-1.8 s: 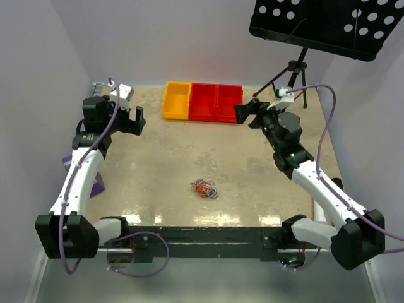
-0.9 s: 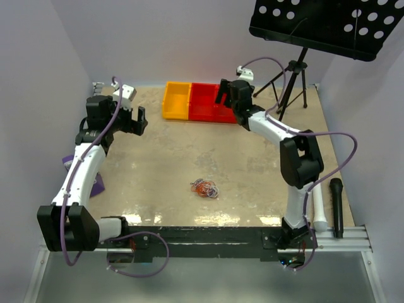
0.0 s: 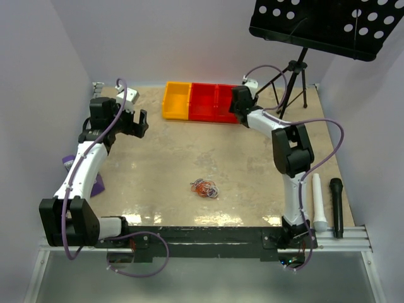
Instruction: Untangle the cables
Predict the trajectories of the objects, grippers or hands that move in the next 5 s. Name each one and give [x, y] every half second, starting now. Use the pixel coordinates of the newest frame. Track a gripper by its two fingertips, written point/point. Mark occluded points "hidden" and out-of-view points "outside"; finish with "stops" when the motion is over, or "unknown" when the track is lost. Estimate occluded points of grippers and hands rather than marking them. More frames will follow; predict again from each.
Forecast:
yellow and red three-bin tray: [202, 102] [205, 111] [200, 134] [197, 148] [192, 150] [190, 150] [192, 150] stops
dark purple cable: [204, 187] [204, 187] [204, 187] [204, 187] [204, 187] [204, 187] [204, 187] [204, 187] [204, 188] [203, 183] [197, 179]
dark purple cable: [206, 189] [206, 189] [206, 189] [206, 189] [206, 189] [206, 189] [206, 189] [206, 189] [206, 189] [204, 186] [198, 182]
orange cable: [204, 189] [204, 189] [204, 189] [204, 189] [204, 189] [204, 189] [204, 189] [204, 189] [204, 190] [203, 186] [197, 182]
orange cable: [204, 189] [204, 189] [204, 189] [204, 189] [204, 189] [204, 189] [204, 189] [204, 189] [204, 190] [203, 186] [197, 182]
white cable: [208, 189] [208, 189] [208, 189] [208, 189] [208, 189] [208, 189] [208, 189] [208, 189] [208, 190] [205, 186] [198, 183]
robot's left gripper: [128, 118]/[148, 126] [128, 119]/[148, 127] [128, 123]/[148, 133] [148, 142]/[162, 158] [168, 160]/[176, 180] [187, 170]/[190, 188] [195, 172]/[197, 186] [197, 174]/[198, 182] [197, 177]/[198, 182] [199, 178]/[199, 178] [201, 160]/[201, 160]
robot's right gripper: [236, 107]/[247, 110] [242, 119]/[244, 120] [241, 146]/[243, 146] [235, 154]/[242, 155] [226, 153]/[236, 156] [228, 163]/[237, 166] [231, 158]/[236, 160] [233, 156]/[243, 161] [234, 149]/[245, 156] [223, 153]/[234, 156] [215, 164]/[226, 162]

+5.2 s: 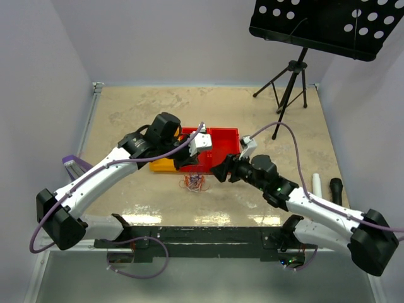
dark purple cable: [194, 180] [191, 179] [185, 177] [187, 172] [184, 151] [146, 128] [141, 128] [159, 122] [166, 138] [165, 150] [164, 152]
dark purple cable: [194, 182] [191, 181] [186, 179] [192, 175] [214, 167] [224, 173] [203, 186] [194, 195] stops
orange cable: [194, 183] [190, 183] [184, 180] [192, 176] [217, 167] [226, 173] [212, 187] [205, 196] stops
orange cable: [194, 183] [190, 183] [184, 180] [192, 176] [217, 167] [226, 173] [212, 187] [205, 196] stops
white cable: [195, 183] [192, 182] [186, 180] [193, 176] [216, 168] [227, 174] [212, 187] [205, 196] stops
robot's left gripper: [199, 163]/[199, 163] [187, 168]/[187, 168] [179, 173]/[179, 173] [177, 172]/[177, 172] [153, 133]/[153, 133] [115, 98]/[115, 98] [120, 89]/[120, 89] [149, 113]/[149, 113] [159, 127]/[159, 127] [160, 130]/[173, 144] [180, 167]/[184, 185]
robot's right gripper: [210, 170]/[220, 166] [200, 186]/[210, 184] [189, 180]/[196, 179] [197, 179]/[197, 179] [224, 171]/[224, 171] [234, 175]/[234, 175] [219, 190]/[219, 190] [211, 198]/[211, 198] stops

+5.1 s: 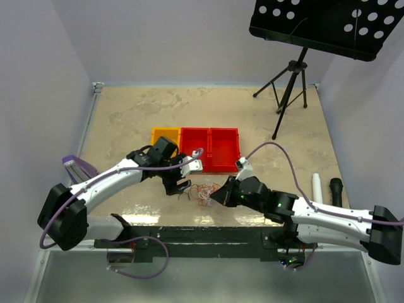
dark purple cable: [195, 193] [197, 192] [198, 187] [198, 187] [196, 182] [182, 154] [153, 114] [131, 97] [169, 139] [168, 144] [167, 147]
orange cable: [206, 194] [205, 193] [203, 186] [202, 184] [201, 181] [205, 188] [210, 196] stops
orange cable: [206, 194] [206, 193] [205, 186] [204, 184] [203, 181] [206, 188] [210, 196] stops
white cable: [205, 194] [205, 193] [206, 186] [206, 183] [205, 181] [209, 190] [213, 199] [215, 199] [215, 198] stops
robot's left gripper: [180, 175]/[183, 192] [186, 176]/[185, 196] [191, 174]/[189, 193] [190, 179]/[189, 186] [190, 179]/[190, 179] [179, 149]/[179, 149] [150, 95]/[150, 95] [135, 82]/[135, 82] [164, 128]/[164, 128] [163, 136]/[163, 136] [167, 141]/[172, 146]
robot's right gripper: [211, 196]/[211, 196] [212, 195]/[212, 195] [211, 189]/[211, 189] [212, 186]/[212, 186] [210, 184]/[210, 184] [213, 194]/[213, 194] [218, 204]/[218, 204] [220, 205]/[220, 205] [220, 201]/[220, 201] stops

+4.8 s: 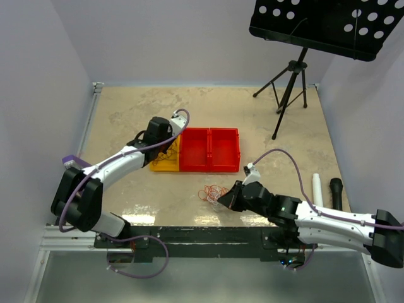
orange cable: [212, 194] [211, 193] [208, 190] [207, 186] [207, 181] [206, 174] [197, 155] [154, 128] [178, 141] [171, 156] [179, 166]
orange cable: [213, 194] [212, 193] [209, 190] [209, 186] [210, 183] [213, 180] [204, 170] [154, 143] [185, 156] [173, 170] [182, 181]
white cable: [214, 196] [212, 195] [208, 192] [208, 188] [208, 185] [209, 182] [201, 173] [154, 142] [184, 158] [171, 170] [180, 183]
robot's left gripper: [164, 139]/[166, 141] [168, 135]/[180, 147] [190, 172]/[191, 188] [194, 183]/[194, 196] [197, 184]/[197, 184] [188, 161]/[188, 161] [174, 125]/[174, 125] [150, 96]/[150, 96] [159, 100]/[159, 100] [167, 116]/[167, 116] [174, 124]/[174, 124]
robot's right gripper: [219, 200]/[219, 200] [218, 200]/[218, 200] [214, 196]/[214, 196] [212, 192]/[212, 192] [212, 190]/[212, 190] [213, 188]/[213, 188] [204, 182]/[204, 182] [216, 204]/[221, 205] [205, 193]/[215, 193] [198, 185]/[206, 183] [188, 182]/[196, 179]

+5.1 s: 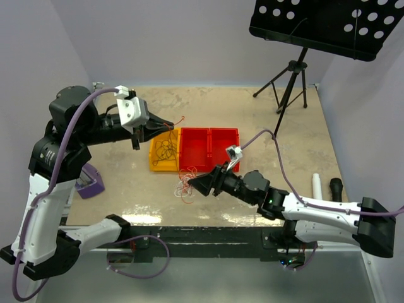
orange cable: [182, 169] [173, 179] [203, 192] [186, 189] [182, 192] [181, 193] [179, 192] [180, 177] [161, 139] [135, 112] [124, 125]
orange cable: [187, 184] [171, 189] [206, 202] [190, 193] [186, 197] [184, 198] [183, 197] [187, 186] [193, 168] [191, 164] [189, 176]
white cable: [184, 186] [166, 189] [203, 204] [192, 196] [190, 198] [189, 198] [188, 198] [195, 190] [199, 178] [196, 173] [199, 186]
robot's left gripper: [174, 125]/[174, 125] [182, 154]/[182, 154] [191, 154]/[191, 154] [177, 170]/[177, 170] [167, 167]/[167, 167] [168, 169]/[168, 169] [169, 170]/[169, 170] [161, 141]/[161, 141] [108, 78]/[108, 78] [54, 27]/[54, 27] outside
robot's right gripper: [188, 181]/[196, 178] [192, 184]/[199, 182] [201, 184]/[207, 183] [208, 190]/[215, 189] [205, 199]/[212, 198] [194, 206]/[201, 205] [191, 202]/[194, 202] [202, 195]/[202, 195] [222, 199]/[222, 199] [214, 195]/[214, 195] [218, 199]/[218, 199]

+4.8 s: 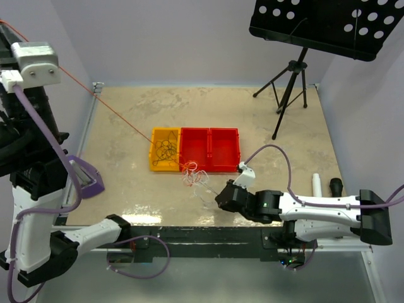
orange cable: [114, 111] [145, 152] [164, 189] [163, 203] [161, 205] [159, 203] [164, 182] [159, 147] [110, 97] [163, 102] [190, 116]
orange cable: [191, 172] [186, 185] [186, 193] [187, 194] [187, 195] [186, 197] [187, 185] [185, 176] [170, 202] stops
white cable: [199, 182] [199, 192] [201, 196] [201, 196] [201, 196] [203, 197] [202, 191] [200, 187] [198, 211] [197, 210] [201, 209]
robot's left gripper: outside [27, 23]/[27, 23] [157, 164]/[157, 164] [165, 179]/[163, 194] [171, 185]/[169, 200] [172, 193]/[172, 194] [173, 152]/[173, 152] [151, 120]/[151, 120] [85, 54]/[85, 54] [147, 66]/[147, 66] [186, 81]/[186, 81]
robot's right gripper: [218, 198]/[218, 198] [223, 202]/[223, 202] [224, 195]/[224, 195] [224, 195]/[224, 195] [224, 195]/[224, 195] [225, 194]/[225, 194] [224, 197]/[224, 197] [221, 207]/[221, 207] [220, 217]/[220, 217] [217, 209]/[217, 209] [220, 205]/[220, 205]

